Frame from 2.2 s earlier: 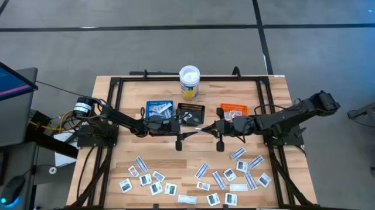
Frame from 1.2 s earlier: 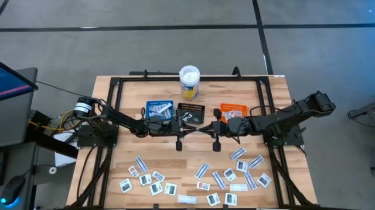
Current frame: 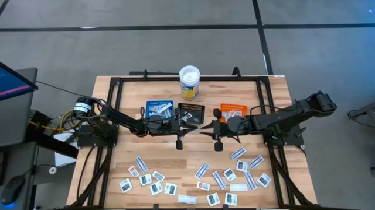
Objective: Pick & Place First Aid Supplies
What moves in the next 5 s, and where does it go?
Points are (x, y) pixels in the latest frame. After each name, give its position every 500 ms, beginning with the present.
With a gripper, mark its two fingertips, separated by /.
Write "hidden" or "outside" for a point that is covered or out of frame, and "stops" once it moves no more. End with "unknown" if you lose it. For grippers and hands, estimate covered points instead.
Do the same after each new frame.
small white and red packet: (198, 128) (198, 127) (198, 127) (198, 127) (200, 127) (214, 116) (240, 109) (239, 110) (236, 112) stops
robot's right gripper: (200, 132)/(200, 129) (197, 132)/(197, 124) (197, 128)/(197, 126) (197, 128)/(197, 128) (200, 127)/(200, 127) (214, 112)/(214, 112) (242, 103)/(242, 103) (240, 103)/(242, 102) (237, 105)/(240, 101) (234, 113)/(237, 109) (235, 109)/(238, 105)

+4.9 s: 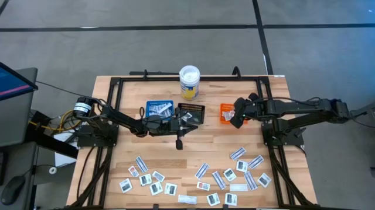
blue-striped wrapped bandage: (237, 153) (237, 153) (237, 153) (237, 153) (237, 153) (237, 153) (237, 153) (237, 153) (236, 152) (229, 147) (217, 139)
robot's left gripper: (198, 127)/(198, 127) (198, 127)/(198, 127) (198, 127)/(198, 127) (203, 126)/(203, 126) (203, 126)/(203, 126) (203, 126)/(203, 126) (203, 126)/(203, 126) (203, 126)/(203, 126) (203, 126)/(203, 126) (203, 126)/(203, 126) (203, 134)/(202, 136)
robot's right gripper: (234, 110)/(238, 105) (235, 108)/(236, 106) (227, 116)/(229, 112) (230, 115)/(233, 110) (227, 119)/(229, 115) (225, 124)/(226, 119) (238, 151)/(237, 147) (241, 150)/(241, 145) (242, 147)/(242, 144) (238, 145)/(238, 145) (219, 132)/(219, 132)

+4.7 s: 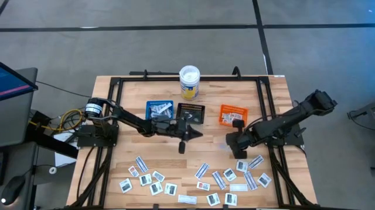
blue-striped wrapped bandage: (226, 145) (210, 135) (206, 128) (204, 126) stops
robot's left gripper: (203, 135)/(203, 135) (203, 130)/(203, 134) (203, 128)/(203, 134) (201, 125)/(201, 130) (201, 126)/(201, 128) (201, 127)/(201, 127) (201, 131)/(201, 131) (200, 129)/(200, 129) stops
robot's right gripper: (231, 140)/(231, 140) (211, 133)/(211, 133) (206, 127)/(206, 127) (204, 125)/(204, 125) (203, 125)/(203, 125) (203, 127)/(203, 126) (201, 133)/(202, 128) (201, 131)/(201, 129) (204, 128)/(204, 128) (204, 132)/(204, 128) (202, 131)/(202, 126)

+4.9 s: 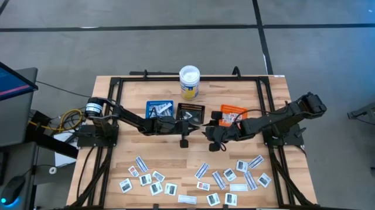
robot's right gripper: (202, 132)/(203, 126) (201, 129)/(201, 129) (207, 129)/(207, 128) (203, 131)/(203, 125) (200, 132)/(201, 124) (201, 127)/(201, 126) (202, 126)/(202, 126) (210, 122)/(210, 122) (216, 122)/(216, 122) (216, 122)/(216, 122) (212, 126)/(212, 126)

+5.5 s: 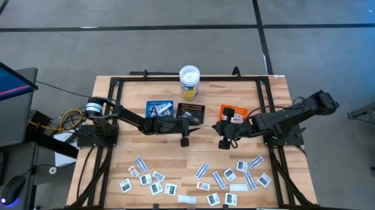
blue-striped wrapped bandage: (203, 128) (204, 127) (204, 127) (204, 127) (204, 127) (204, 127) (204, 126) (200, 113) (171, 108) (165, 108) (164, 108)
robot's left gripper: (199, 125)/(200, 128) (200, 125)/(200, 128) (200, 125)/(200, 128) (200, 125)/(200, 128) (200, 125)/(200, 128) (200, 126)/(200, 126) (199, 126)/(199, 127) (192, 116)/(192, 116) (171, 115)/(171, 115) (158, 108)/(159, 109) (164, 108)/(166, 110)

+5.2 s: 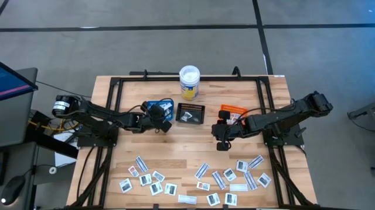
blue-striped wrapped bandage: (202, 171) (202, 171) (202, 171) (202, 171) (202, 171) (201, 170) (200, 164) (200, 153) (201, 146) stops
robot's left gripper: (164, 109)/(166, 111) (158, 109)/(160, 111) (163, 108)/(165, 109) (179, 126)/(179, 129) (179, 125)/(180, 128) (179, 125)/(180, 128) (179, 125)/(180, 128) (179, 125)/(180, 128) (182, 132)/(182, 135) (184, 128)/(184, 132) (184, 129)/(184, 132)
robot's right gripper: (211, 132)/(212, 127) (211, 132)/(211, 127) (210, 132)/(210, 127) (209, 147)/(208, 141) (205, 164)/(203, 159) (205, 166)/(203, 162) (203, 160)/(202, 157) (200, 148)/(200, 148) (200, 131)/(200, 131) (205, 137)/(205, 134) (204, 138)/(206, 133)

